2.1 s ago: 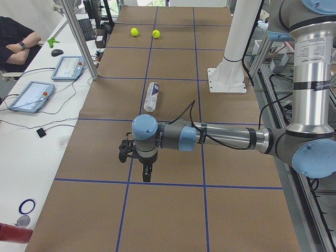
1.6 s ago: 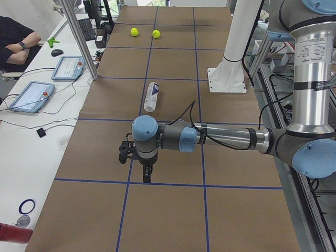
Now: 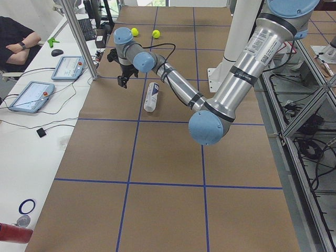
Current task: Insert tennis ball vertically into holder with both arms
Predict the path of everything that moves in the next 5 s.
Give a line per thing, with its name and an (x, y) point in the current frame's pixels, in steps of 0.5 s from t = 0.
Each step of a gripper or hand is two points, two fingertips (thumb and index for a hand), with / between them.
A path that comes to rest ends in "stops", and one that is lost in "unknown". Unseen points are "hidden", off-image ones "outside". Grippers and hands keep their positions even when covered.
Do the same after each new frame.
robot's left gripper: (126, 88)/(136, 78) (129, 77)/(141, 71) (138, 71)/(151, 69) (144, 71)/(156, 70) (148, 75)/(160, 75) (148, 77)/(160, 78) (146, 81)/(158, 83) (146, 83)/(158, 84) (147, 83)/(159, 85) stops

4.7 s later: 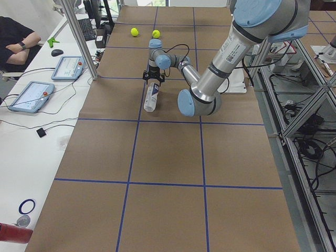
clear tennis ball can: (152, 97) (152, 97) (152, 97) (152, 97) (151, 96) (149, 90) (149, 82) (149, 70) (150, 59) (151, 59) (152, 62)
hand with wristwatch: (10, 45)/(6, 47) (10, 45)/(6, 47) (10, 45)/(6, 47) (10, 45)/(6, 47) (10, 44)/(6, 47) (4, 36)/(2, 41) (1, 28)/(0, 35) (1, 21)/(0, 26) (2, 15)/(0, 18) stops
robot's left gripper: (148, 85)/(160, 86) (148, 86)/(160, 87) (148, 86)/(159, 88) (148, 86)/(159, 88) (148, 86)/(158, 88) (146, 83)/(156, 85) (145, 68)/(155, 70) (144, 51)/(154, 52) (141, 44)/(151, 41) (143, 46)/(153, 42) (145, 51)/(154, 47)

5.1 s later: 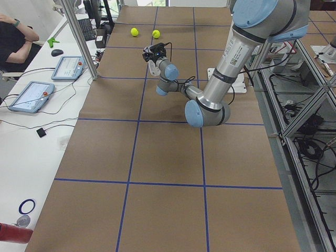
clear tennis ball can: (152, 62) (150, 67) (150, 69) (150, 70) (151, 70) stops
hand with wristwatch: (2, 15)/(0, 18) (2, 14)/(0, 17) (2, 15)/(0, 18) (2, 15)/(0, 18) (2, 16)/(0, 19) (2, 16)/(0, 19) (2, 16)/(0, 19) (2, 17)/(0, 20) (2, 16)/(0, 18) (2, 14)/(0, 13) (3, 12)/(0, 11)
robot's left gripper: (144, 51)/(154, 47) (143, 55)/(152, 51) (142, 59)/(151, 55) (142, 59)/(152, 55) (143, 59)/(152, 55) (144, 60)/(154, 56) stops

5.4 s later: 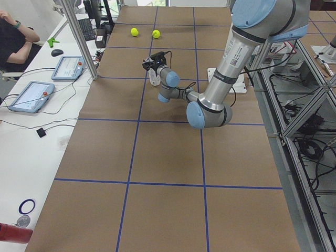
hand with wristwatch: (3, 13)/(0, 12) (2, 16)/(0, 17) (2, 18)/(0, 21) (2, 19)/(0, 24) (1, 21)/(0, 25) stops
robot's left gripper: (144, 61)/(155, 56) (144, 60)/(155, 56) (145, 58)/(156, 53) (145, 56)/(156, 51) (142, 54)/(154, 49) (143, 62)/(155, 58) (145, 78)/(157, 73) (151, 85)/(162, 79) stops
robot's right gripper: outside outside outside outside outside outside outside (168, 0)/outside (167, 7)/(167, 3) (164, 16)/(164, 12) (160, 23)/(159, 18)

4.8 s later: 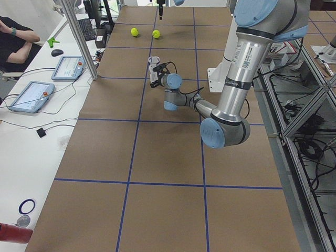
yellow tennis ball: (156, 34) (156, 34) (156, 34) (156, 34) (156, 34) (156, 34) (156, 34) (155, 33) (151, 30) (148, 27) (147, 26)
robot's right gripper: (161, 20)/(161, 15) (159, 28)/(158, 23) (159, 32)/(157, 27) (158, 35)/(157, 29) (157, 36)/(155, 30) (157, 36)/(156, 31) (157, 37)/(155, 31) (156, 37)/(155, 33) (151, 34)/(150, 30) (148, 30)/(147, 26) (147, 27)/(146, 24)

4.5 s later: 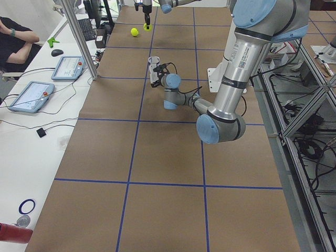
hand with wristwatch: (1, 23)/(0, 27) (1, 22)/(0, 27) (1, 22)/(0, 26) (1, 22)/(0, 26) (1, 22)/(0, 26) (1, 22)/(0, 23) (2, 22)/(0, 20) (10, 22)/(7, 21) (20, 23)/(14, 23) (20, 27)/(15, 29) (20, 31)/(15, 34)
robot's left gripper: (154, 84)/(165, 79) (154, 82)/(164, 77) (155, 81)/(166, 77) (156, 80)/(166, 75) (154, 80)/(164, 76) (154, 79)/(164, 75) (153, 79)/(163, 75) (152, 79)/(162, 75) (151, 79)/(161, 74) stops

